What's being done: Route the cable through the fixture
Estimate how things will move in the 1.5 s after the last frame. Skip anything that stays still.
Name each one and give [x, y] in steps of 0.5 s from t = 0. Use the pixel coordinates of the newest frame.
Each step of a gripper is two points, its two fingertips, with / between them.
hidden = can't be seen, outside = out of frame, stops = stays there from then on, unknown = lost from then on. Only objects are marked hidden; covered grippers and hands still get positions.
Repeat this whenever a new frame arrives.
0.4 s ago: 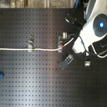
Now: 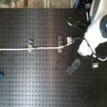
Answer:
white cable with colored markers: [56, 48] [58, 47] [55, 48] [51, 50]
robot's right gripper: [85, 40]/[85, 39] [89, 43]/[89, 42] [84, 42]/[84, 41] [79, 41]/[80, 40]

